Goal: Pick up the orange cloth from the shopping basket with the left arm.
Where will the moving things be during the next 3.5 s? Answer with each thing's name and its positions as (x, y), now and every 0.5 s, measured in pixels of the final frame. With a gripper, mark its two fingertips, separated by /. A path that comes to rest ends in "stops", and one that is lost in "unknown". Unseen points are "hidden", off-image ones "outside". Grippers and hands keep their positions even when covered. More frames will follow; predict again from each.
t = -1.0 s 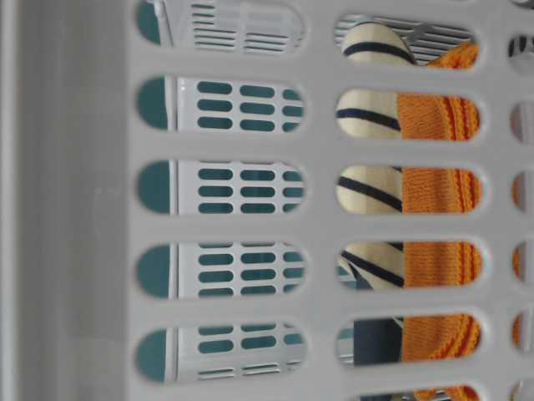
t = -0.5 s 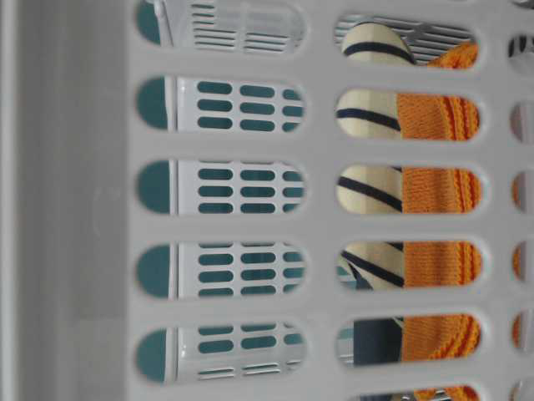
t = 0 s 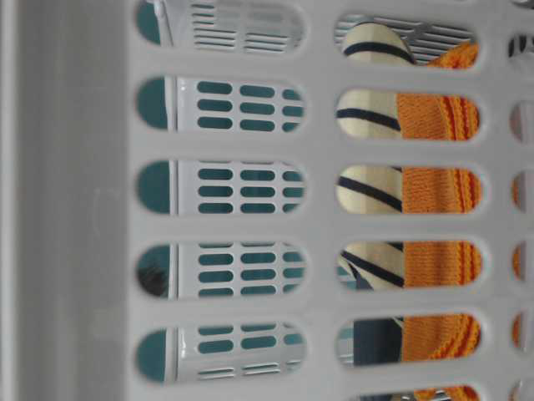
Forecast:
orange knitted cloth: (456, 224) (456, 224) (458, 227) (457, 228) (449, 227) (270, 216) hidden hidden
black robot gripper: (165, 282)/(160, 274) (281, 224)/(262, 214) (410, 239)/(379, 223) (478, 238)/(450, 223) (471, 220)/(461, 215) (288, 216)/(280, 211) outside outside

